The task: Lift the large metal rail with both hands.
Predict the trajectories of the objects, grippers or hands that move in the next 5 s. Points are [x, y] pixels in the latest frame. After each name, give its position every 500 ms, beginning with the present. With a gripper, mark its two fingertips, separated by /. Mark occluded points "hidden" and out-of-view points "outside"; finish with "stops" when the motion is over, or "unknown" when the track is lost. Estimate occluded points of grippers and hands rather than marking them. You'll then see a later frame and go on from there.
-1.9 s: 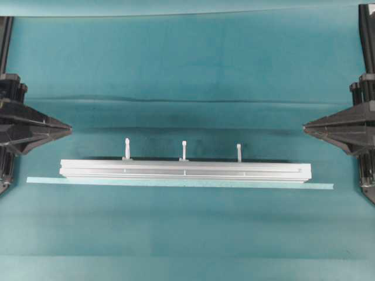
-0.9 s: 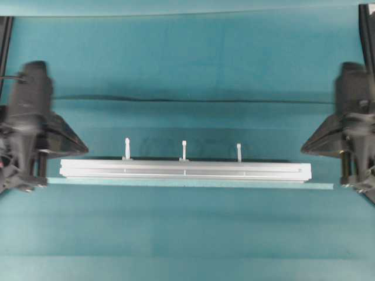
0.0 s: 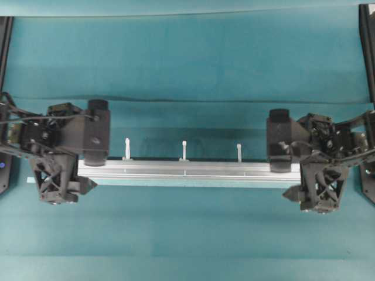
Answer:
large metal rail: [185, 170] [185, 170] [185, 170] [185, 170] [185, 170] [185, 170] [185, 170] [187, 168] [185, 160] [185, 154] [189, 147]
left gripper: [97, 185]/[97, 150] [98, 190]/[100, 149] [102, 189]/[103, 149] [107, 186]/[108, 148] [110, 183]/[110, 150] [111, 181]/[111, 154] [111, 178]/[111, 159] [110, 176]/[110, 158] [100, 170]/[101, 149] [94, 164]/[96, 142] [93, 157]/[95, 132]
right gripper: [283, 195]/[285, 153] [274, 195]/[276, 152] [266, 196]/[269, 153] [263, 196]/[265, 154] [263, 192]/[265, 155] [262, 187]/[264, 159] [262, 182]/[263, 162] [266, 178]/[267, 161] [273, 172]/[274, 151] [281, 167]/[282, 144] [294, 160]/[294, 136]

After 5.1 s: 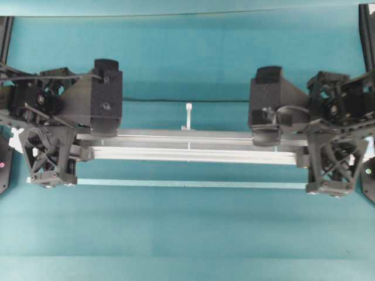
large metal rail: [190, 146] [189, 140] [189, 136] [191, 135] [193, 134] [195, 145] [190, 151] [186, 157] [189, 160] [185, 164] [183, 171]
left gripper: [93, 156]/[95, 131] [86, 149]/[88, 122] [82, 144]/[85, 116] [83, 143]/[85, 114] [84, 141]/[86, 112] [100, 152]/[102, 128] [108, 160]/[109, 138] [111, 166]/[112, 146] [117, 168]/[117, 149] [116, 173]/[115, 155] [118, 179]/[117, 162]
right gripper: [296, 159]/[296, 134] [305, 155]/[306, 128] [311, 153]/[312, 124] [310, 153]/[312, 124] [310, 153]/[312, 125] [293, 160]/[294, 135] [278, 162]/[280, 140] [267, 169]/[270, 149] [267, 169]/[268, 150] [259, 173]/[261, 156] [256, 179]/[258, 162]

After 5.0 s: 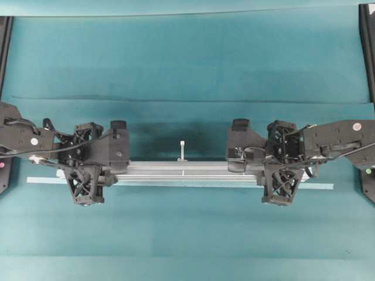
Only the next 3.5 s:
right gripper: [256, 179]/[258, 162] [255, 180]/[257, 163] [255, 179]/[257, 162] [255, 179]/[257, 162] [256, 179]/[258, 162] [257, 179]/[259, 162] [258, 181]/[261, 160] [261, 191]/[265, 154]

